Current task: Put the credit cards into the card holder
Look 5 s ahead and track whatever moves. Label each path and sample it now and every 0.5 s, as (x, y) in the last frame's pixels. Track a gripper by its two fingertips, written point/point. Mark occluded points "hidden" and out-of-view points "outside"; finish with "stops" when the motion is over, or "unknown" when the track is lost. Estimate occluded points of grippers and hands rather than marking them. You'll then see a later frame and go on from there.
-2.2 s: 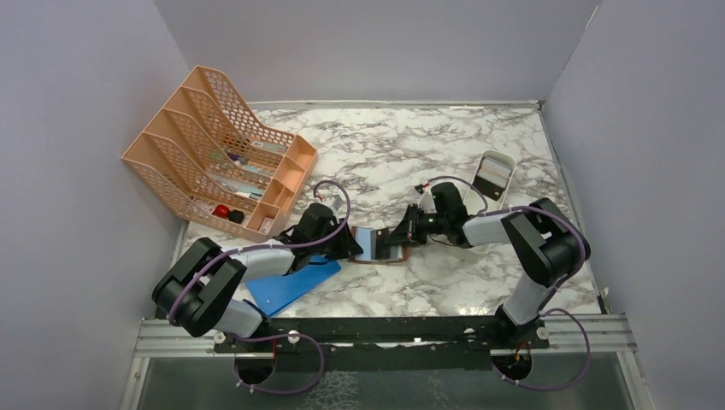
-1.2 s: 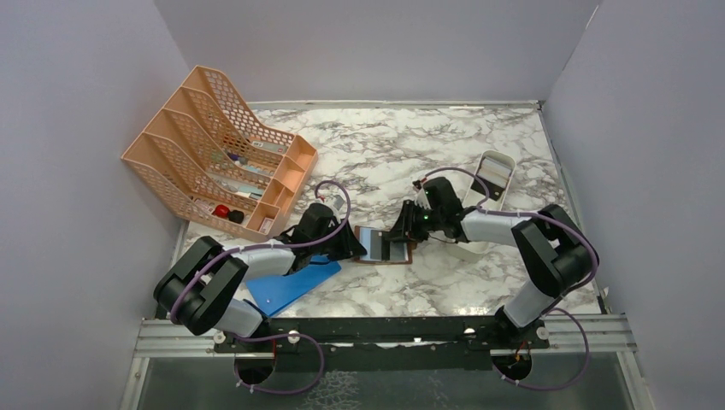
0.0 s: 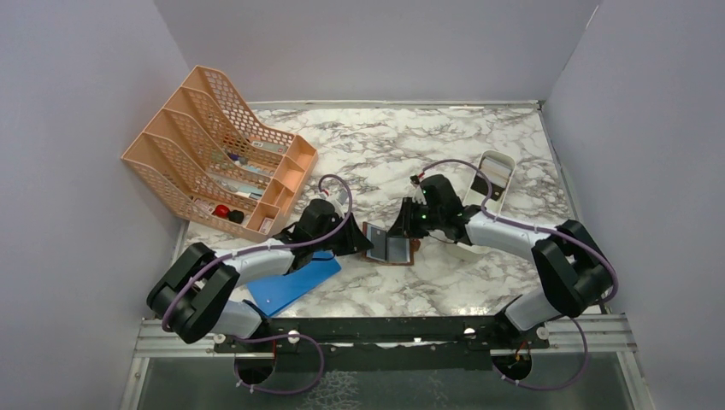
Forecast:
robot's left gripper: (368, 246)/(373, 245) (373, 246)/(373, 246) (374, 245)/(377, 245) (378, 242)/(381, 241) (379, 242)/(379, 242) (380, 241)/(380, 241) (376, 241)/(376, 241) (371, 232)/(371, 232) (370, 234)/(370, 234) (365, 236)/(365, 236) (357, 235)/(364, 234)
robot's right gripper: (388, 235)/(391, 235) (395, 240)/(397, 241) (392, 239)/(393, 239) (392, 239)/(393, 239) (392, 239)/(393, 239) (389, 238)/(390, 239) (393, 236)/(398, 237) (390, 226)/(399, 226) (388, 227)/(396, 227) (400, 198)/(411, 196) (434, 181)/(445, 173)

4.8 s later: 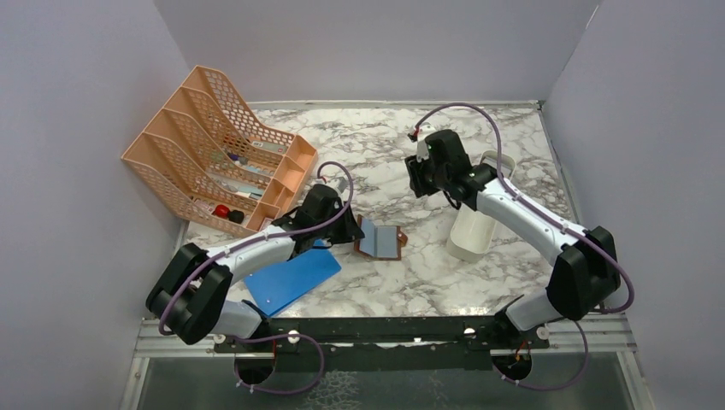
black credit card: hidden hidden (488, 187) (488, 187) (488, 186) (488, 186) (489, 182) (491, 177) (495, 161) (458, 163) (419, 199)
robot's left gripper: (360, 235)/(363, 235) (356, 239)/(364, 238) (362, 241)/(363, 241) (367, 240)/(368, 240) (367, 241)/(369, 240) (367, 241)/(369, 240) (367, 240)/(369, 240) (368, 240)/(370, 240) (374, 238)/(375, 238) stops
robot's right gripper: (412, 185)/(424, 180) (469, 177)/(482, 169) (486, 184)/(498, 175) (486, 185)/(497, 175) (490, 183)/(497, 177) (494, 178)/(497, 175) (495, 178)/(497, 177) (494, 175)/(494, 175) (497, 161)/(497, 161) (463, 158)/(463, 158) (405, 211)/(405, 211)

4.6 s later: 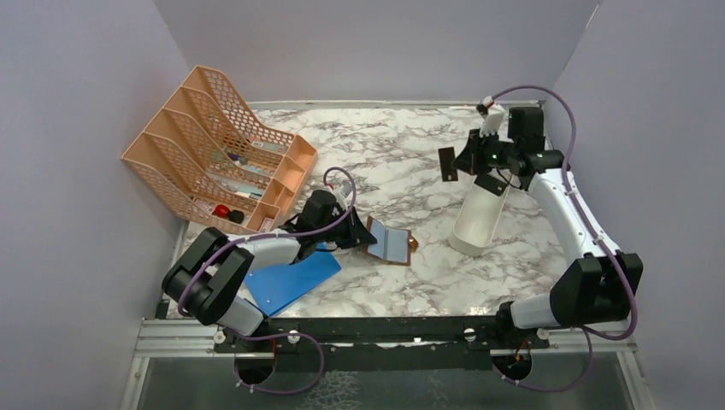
black credit card: (449, 164) (411, 208) (388, 234) stops
robot's left gripper: (376, 240)/(376, 240) (376, 239)/(378, 238) (364, 249)/(370, 247) (357, 249)/(363, 247) (354, 250)/(356, 250) (355, 250)/(357, 249) stops
robot's right gripper: (452, 165)/(452, 165) (401, 218)/(401, 218) (392, 232)/(392, 232) (393, 235)/(393, 235) (392, 237)/(392, 237) (393, 237)/(393, 237) (392, 239)/(392, 239) (390, 240)/(390, 240) (393, 243)/(393, 243) (391, 239)/(391, 239) (390, 237)/(390, 237)

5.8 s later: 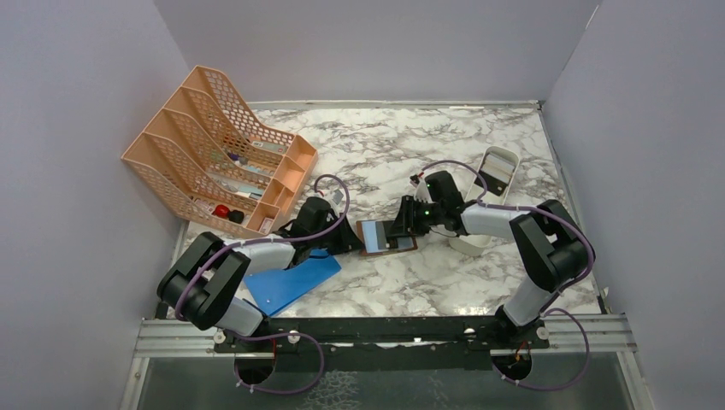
black credit card: (391, 236) (385, 236) (381, 237) (380, 240) (377, 241) (377, 240) (378, 239) (378, 239) (380, 239) hidden hidden
robot's left gripper: (363, 246)/(364, 245) (366, 243)/(367, 243) (367, 245)/(372, 244) (372, 244)/(372, 244) (369, 244)/(369, 244) (370, 243)/(370, 243) (372, 240)/(376, 239) stops

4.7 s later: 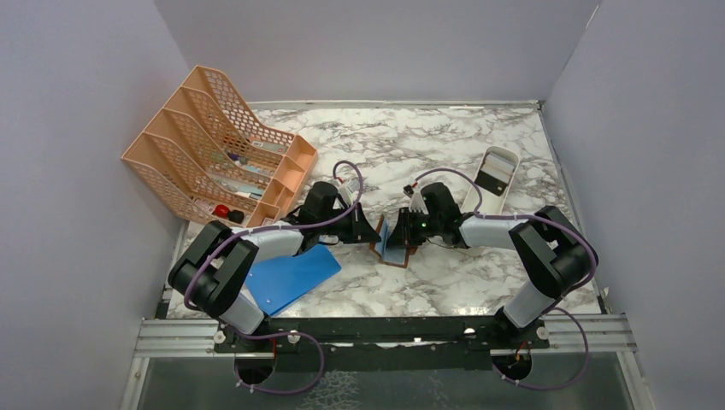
robot's right gripper: (386, 245)/(388, 245) (385, 245)/(388, 245) (386, 244)/(388, 244) (390, 240)/(394, 240) (395, 200)/(415, 195) (445, 165)/(476, 159) (484, 172)/(512, 161) (489, 182)/(507, 170) (491, 187)/(508, 172) (495, 185)/(509, 172) (496, 183)/(507, 174)

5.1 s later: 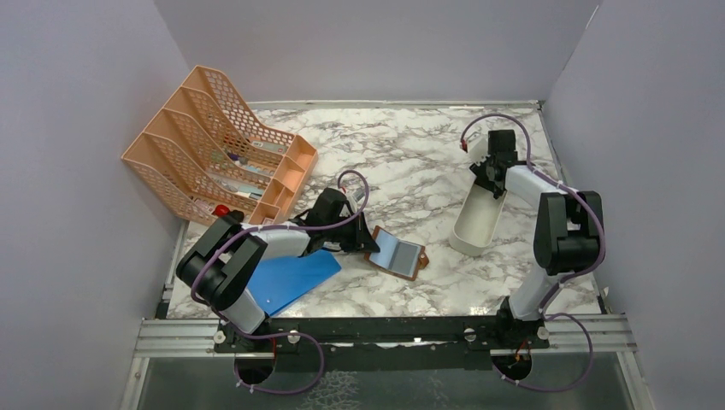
brown card holder with blue sleeves: (395, 254) (395, 254) (394, 253) (393, 252) (394, 248) (392, 244) (388, 240) stops
black credit card: (491, 182) (491, 182) (491, 180) (493, 173) (481, 163) (452, 173) (412, 214) (394, 238) stops
robot's left gripper: (379, 249)/(379, 249) (378, 249)/(379, 249) (379, 248)/(379, 248) (378, 245)/(379, 245) (379, 240)/(380, 240) (381, 235)/(382, 235) (374, 237)/(376, 236) (367, 248)/(371, 247) (364, 250)/(370, 248) (365, 244)/(370, 243) (359, 246)/(366, 244)
robot's right gripper: (497, 183)/(507, 174) (499, 177)/(507, 170) (502, 174)/(505, 172) (501, 177)/(501, 177) (498, 167)/(498, 167) (457, 174)/(457, 174) (413, 228)/(413, 228) (399, 245)/(399, 245) stops

